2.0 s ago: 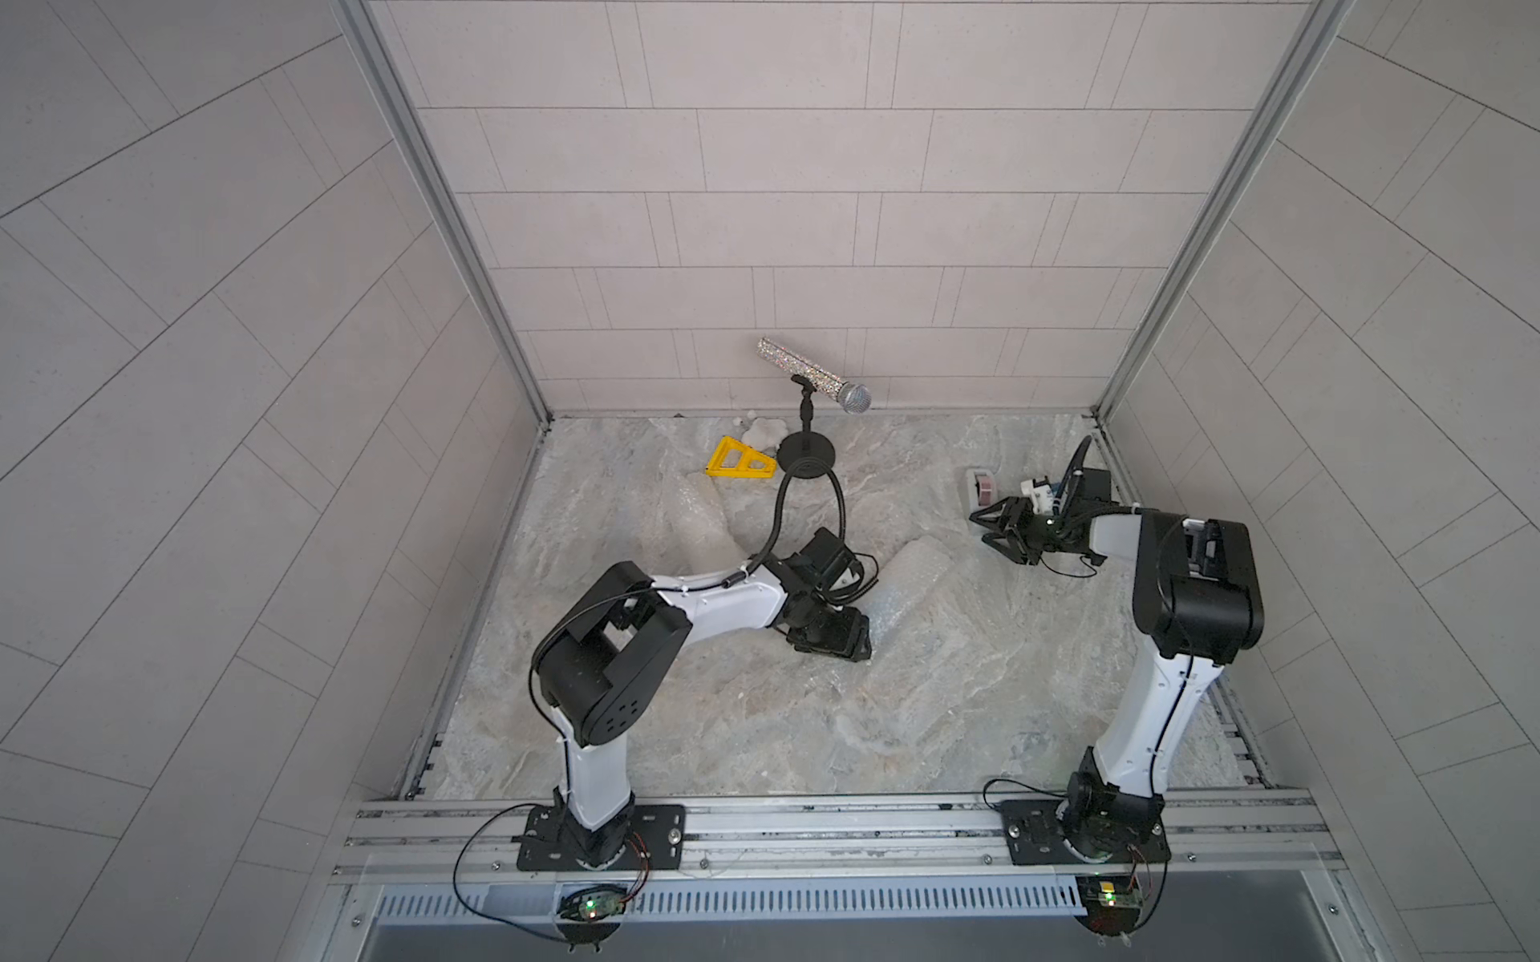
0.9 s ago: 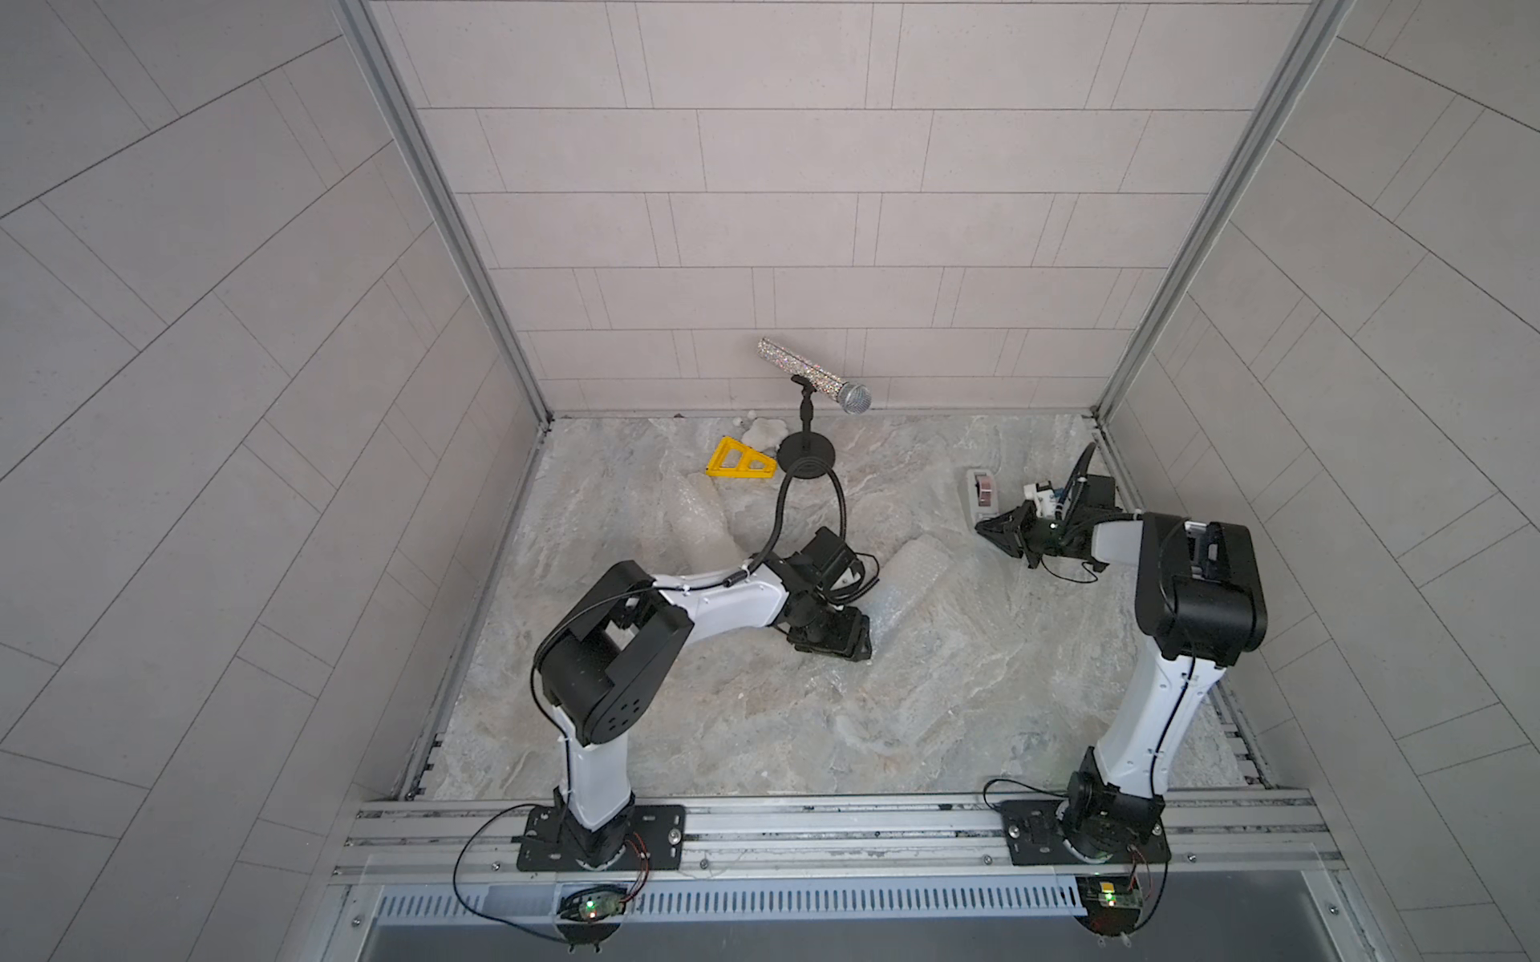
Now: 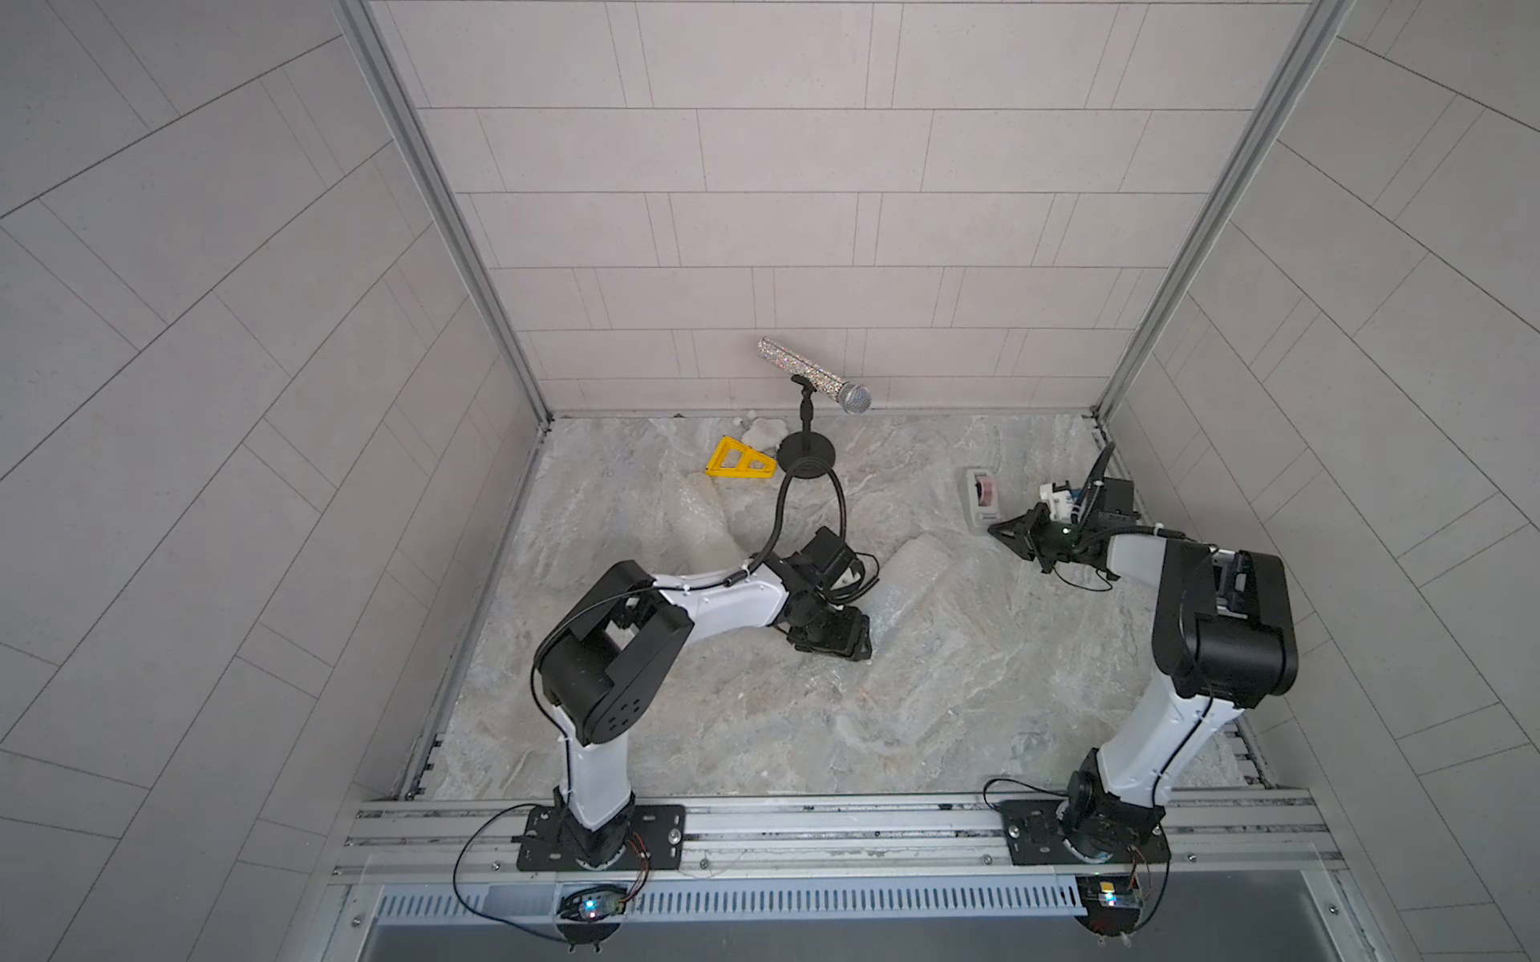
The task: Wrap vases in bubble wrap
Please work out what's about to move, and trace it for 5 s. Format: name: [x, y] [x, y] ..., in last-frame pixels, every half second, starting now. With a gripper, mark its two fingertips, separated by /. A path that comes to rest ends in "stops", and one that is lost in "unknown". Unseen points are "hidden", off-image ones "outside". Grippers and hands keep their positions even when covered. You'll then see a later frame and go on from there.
strip of clear tape: [987, 522] [990, 534] [994, 541] [956, 571] [918, 602] [886, 624] [882, 631] [882, 633] [881, 633] [881, 633] hidden
left gripper: [866, 657]/[864, 623] [866, 657]/[864, 623] [866, 657]/[864, 623] [866, 657]/[864, 623] [866, 657]/[864, 623] [866, 657]/[864, 623] [868, 657]/[866, 623] [869, 657]/[870, 623] [870, 648]/[874, 617] [871, 635]/[878, 608] [881, 661]/[901, 628]
right gripper: [987, 529]/[989, 532] [985, 545]/[987, 547] [987, 553]/[989, 556] [950, 578]/[952, 582] [914, 604]/[915, 608] [885, 625]/[886, 630] stops

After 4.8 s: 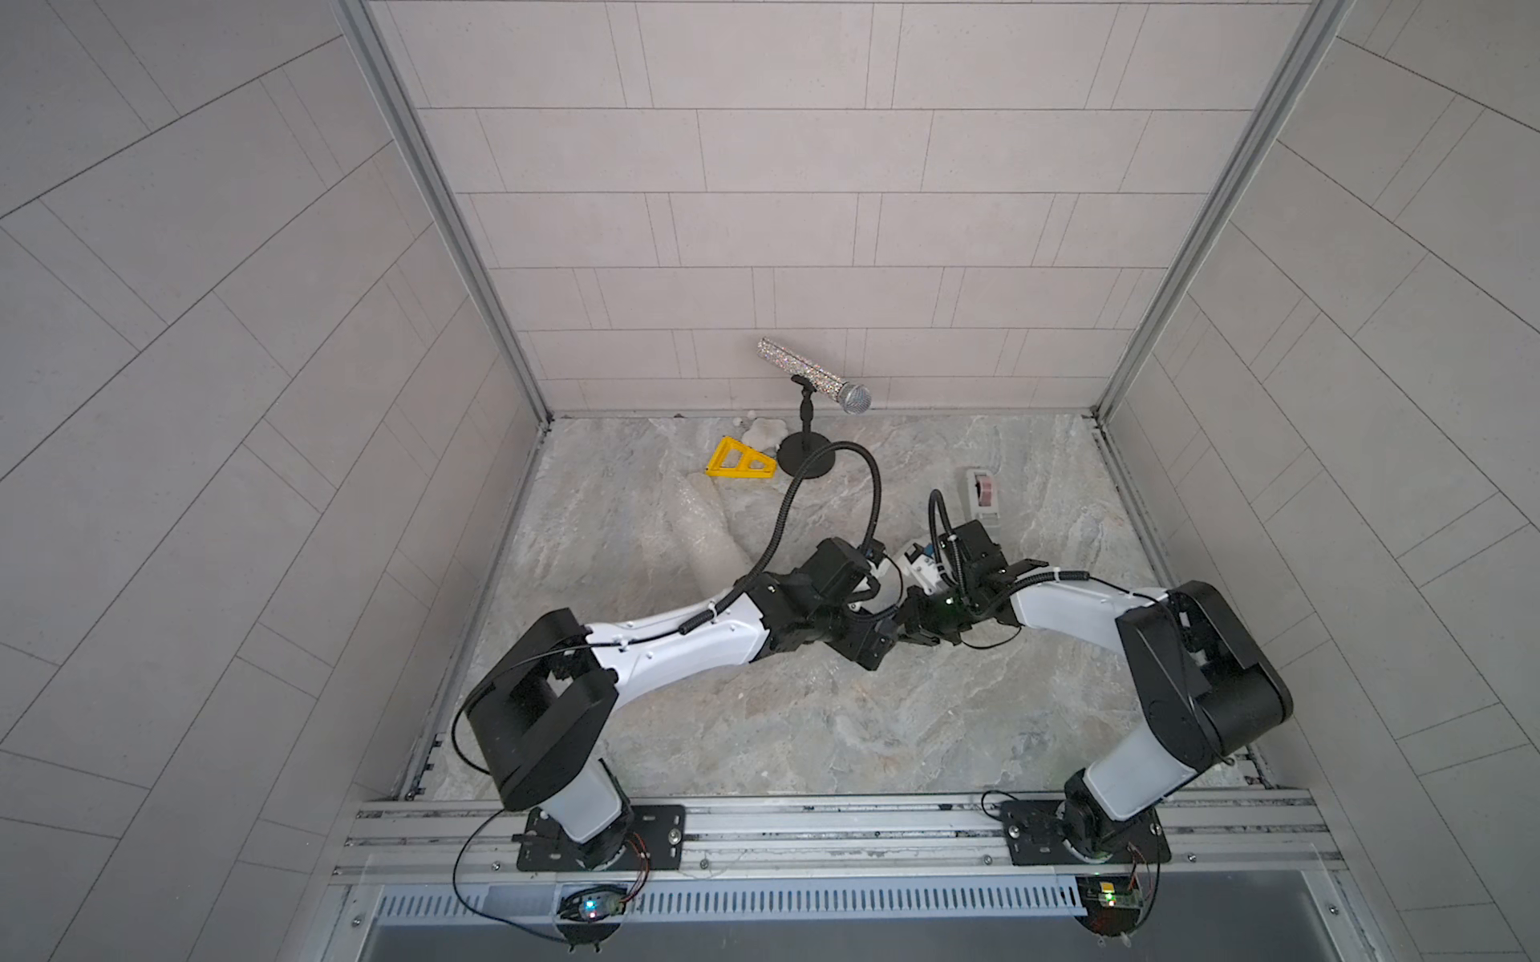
left gripper: [881, 661]/[898, 633] [882, 660]/[907, 620] [878, 659]/[900, 618] [868, 639]/[882, 613] [863, 631]/[877, 605] stops

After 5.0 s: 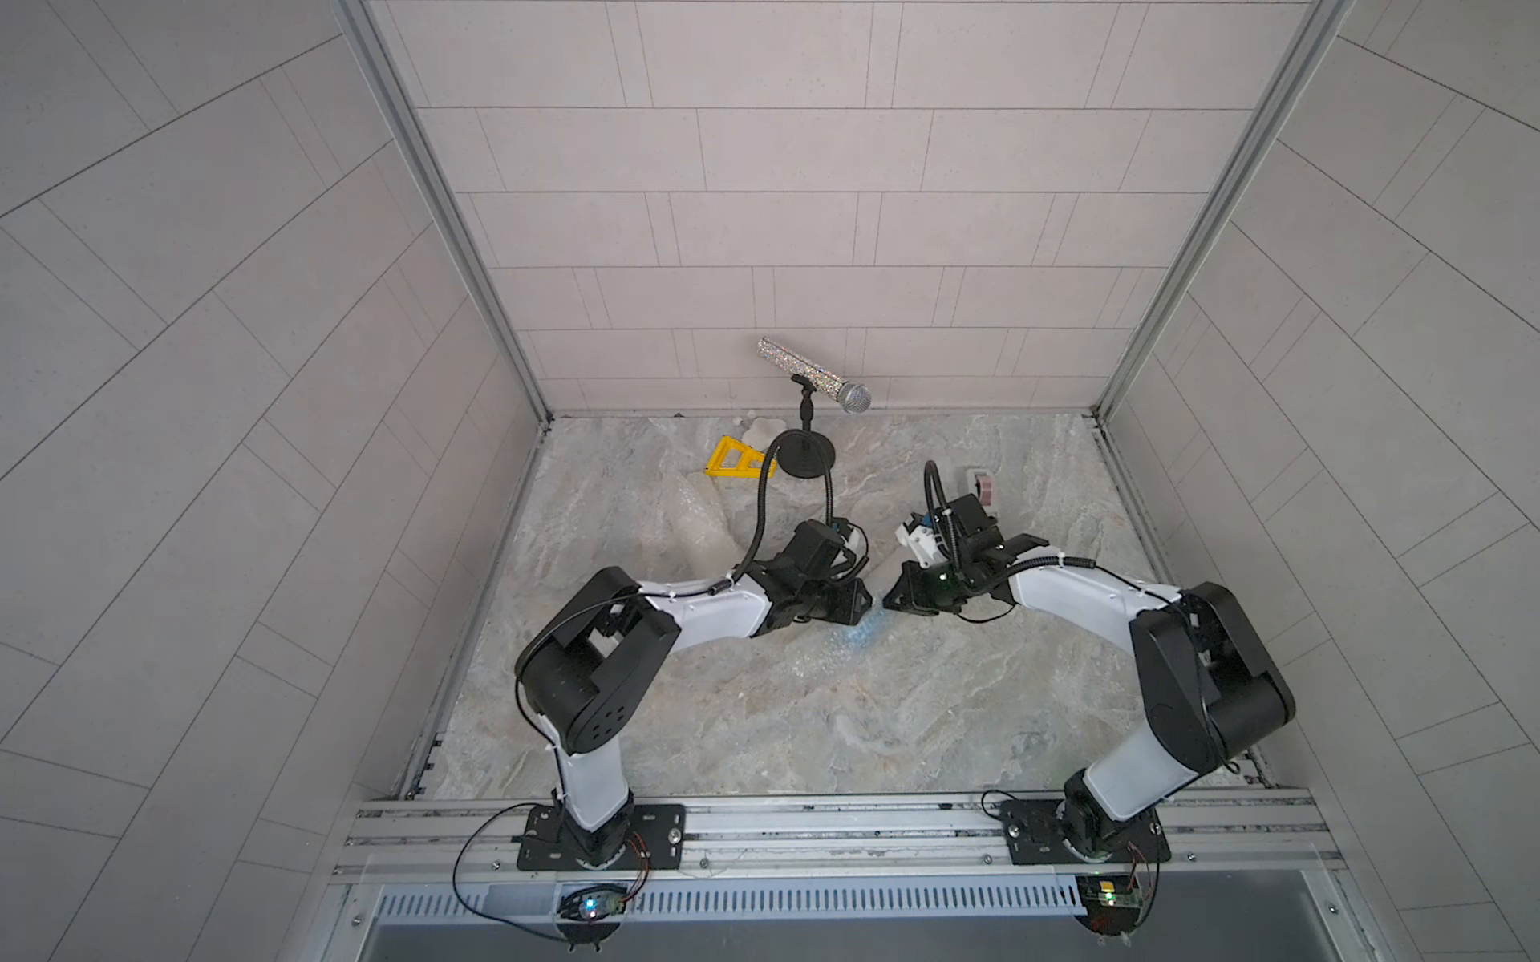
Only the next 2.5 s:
left gripper: [859, 623]/[871, 601] [856, 625]/[868, 601] [855, 625]/[867, 601] [858, 625]/[868, 601] [840, 595]/[846, 559] [612, 631]/[609, 596]
right gripper: [881, 601]/[885, 608] [884, 610]/[889, 619] [890, 609]/[895, 619] [896, 605]/[901, 616] [959, 567]/[970, 591] [1015, 575]/[1014, 604]

